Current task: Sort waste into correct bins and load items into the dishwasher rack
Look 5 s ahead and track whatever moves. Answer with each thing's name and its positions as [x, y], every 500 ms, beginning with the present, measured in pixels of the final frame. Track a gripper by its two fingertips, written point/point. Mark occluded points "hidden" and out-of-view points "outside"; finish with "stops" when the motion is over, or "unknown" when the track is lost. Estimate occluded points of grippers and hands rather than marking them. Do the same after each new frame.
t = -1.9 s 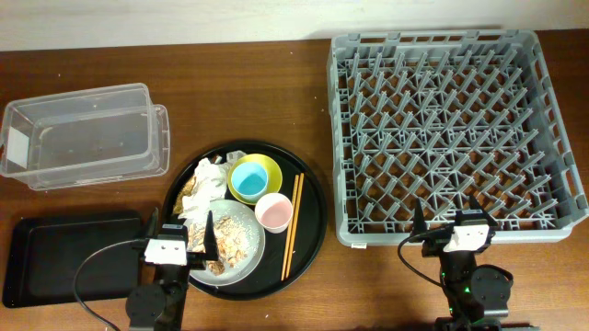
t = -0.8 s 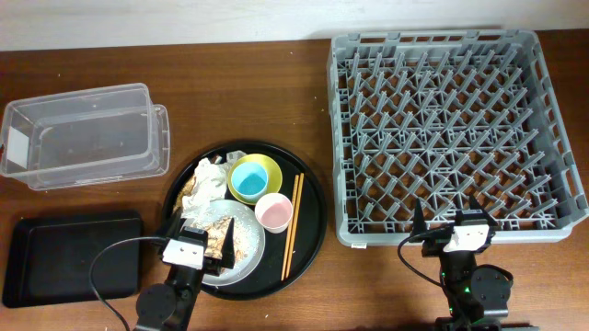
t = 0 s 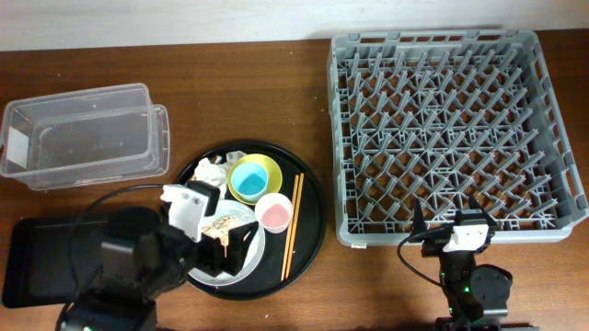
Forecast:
large crumpled white napkin: [204, 189] [204, 189] [204, 189] [204, 189] [191, 164] [177, 139] [139, 139] [121, 144] stops
small crumpled white napkin: [220, 172] [220, 172] [220, 172] [220, 172] [220, 172] [220, 172] [220, 172] hidden hidden [89, 164] [89, 164]
gold foil wrapper: [193, 193] [193, 193] [193, 193] [193, 193] [193, 193] [193, 193] [193, 193] [193, 193] [193, 193] [192, 196] [134, 163]
robot's left gripper: [209, 202]/[255, 221] [162, 217]/[193, 205] [192, 200]/[210, 194] [203, 198]/[209, 197] [139, 126]/[139, 126] [90, 134]/[121, 111] [196, 179]/[216, 171] [193, 145]/[193, 145] [57, 146]/[93, 119] [188, 174]/[215, 173] [115, 88]/[115, 88]

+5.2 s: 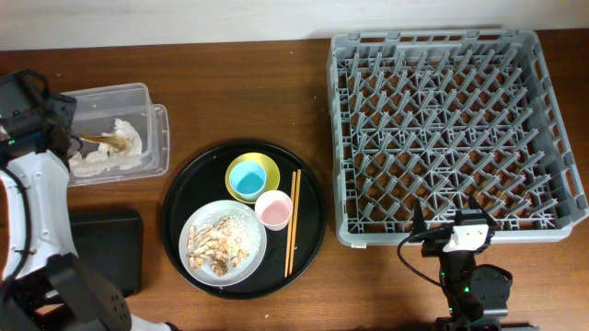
gold foil wrapper: [96, 140] [87, 132] [78, 125] stops
pink cup: [274, 210] [274, 210] [274, 210] [274, 210] [274, 210] hidden [413, 89] [423, 89] [418, 99] [428, 114] [430, 121]
robot's left gripper: [49, 133]/[57, 102] [198, 219]/[237, 204] [79, 268]/[102, 215] stops
robot's right gripper: [418, 200]/[468, 197] [418, 200]/[468, 197] [370, 241]/[389, 211] [379, 167]/[421, 161] [242, 222]/[262, 208] [269, 196]/[270, 196] [407, 74]/[407, 75] [435, 83]/[435, 84] [450, 101]/[450, 105] [410, 69]/[411, 69] [448, 103]/[449, 103]

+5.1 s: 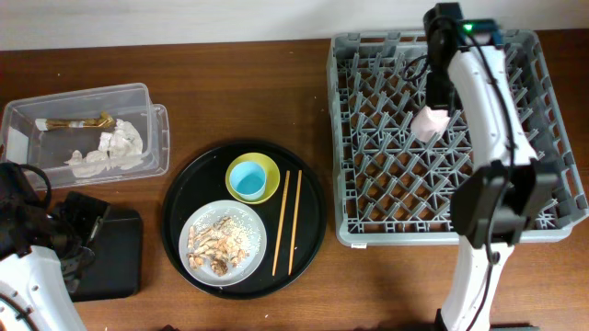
wooden chopstick: [294, 222] [294, 222] [294, 222] [294, 222] [319, 180] [344, 138] [369, 96] hidden hidden hidden [375, 118]
robot's right gripper: [459, 106]/[459, 106] [310, 176]/[344, 175] [289, 215]/[304, 215] [295, 224]/[296, 224] [369, 101]/[370, 101] [362, 112]/[394, 109] [360, 109]/[373, 112] [368, 126]/[378, 128] [362, 129]/[372, 130] [384, 139]/[391, 139] [284, 205]/[312, 203]

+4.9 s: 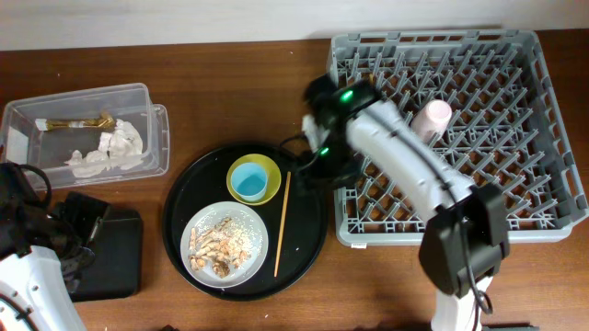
wooden chopstick: [283, 224] [283, 224] [285, 224] [287, 224] [290, 225] [294, 230] [294, 230] [344, 168] [378, 123] [370, 132] [369, 132]
robot's right gripper: [301, 193]/[330, 188] [268, 223]/[295, 223] [278, 212]/[319, 211] [283, 218]/[301, 218] [289, 217]/[291, 217] [301, 194]/[314, 193] [292, 216]/[305, 217] [307, 197]/[308, 197] [381, 105]/[382, 105] [329, 127]/[355, 121] [220, 198]/[236, 185]

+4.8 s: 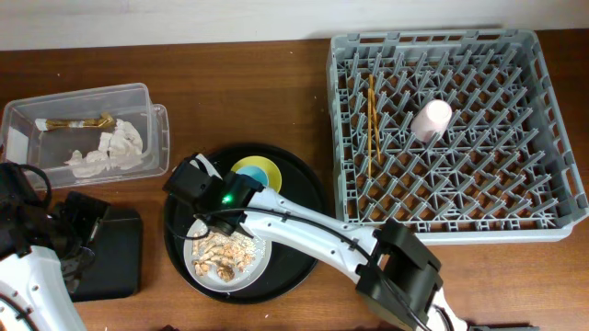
light blue cup: [250, 184] [250, 184] [383, 106] [410, 131] [419, 140] [430, 152] [440, 162] hidden [441, 164] stops
yellow bowl: [254, 181] [254, 181] [254, 181] [254, 181] [254, 181] [254, 181] [254, 181] [254, 181] [254, 181] [254, 180] [403, 98]
robot's right gripper: [212, 204]/[228, 189] [237, 191]/[240, 189] [374, 92]/[374, 92] [425, 128]/[425, 128] [436, 129]/[436, 129] [466, 141]/[469, 150] [430, 143]/[430, 143] [360, 152]/[391, 150] [203, 203]/[229, 183] [231, 191]/[231, 191] [401, 64]/[401, 64]

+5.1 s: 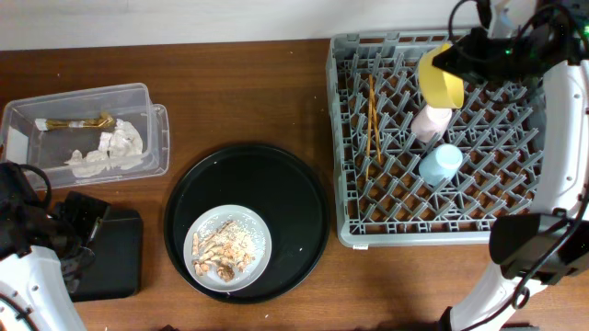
yellow bowl: [440, 77] [403, 48] [425, 62] [433, 80] [433, 80] [434, 81] [435, 84] stops
robot's left gripper: [81, 269]/[103, 215] [80, 268]/[103, 215] [80, 268]/[103, 215] [80, 268]/[103, 215] [80, 268]/[103, 215] [80, 268]/[103, 215] [80, 268]/[103, 215] [80, 268]/[103, 215] [80, 268]/[103, 215] [184, 248]/[219, 220] [239, 248]/[291, 237]
robot's right gripper: [431, 62]/[431, 62] [420, 36]/[420, 37] [438, 38]/[438, 46] [483, 34]/[483, 34] [452, 80]/[452, 80] [427, 62]/[427, 62] [488, 79]/[488, 79] [480, 79]/[526, 107] [525, 88]/[571, 122] stops

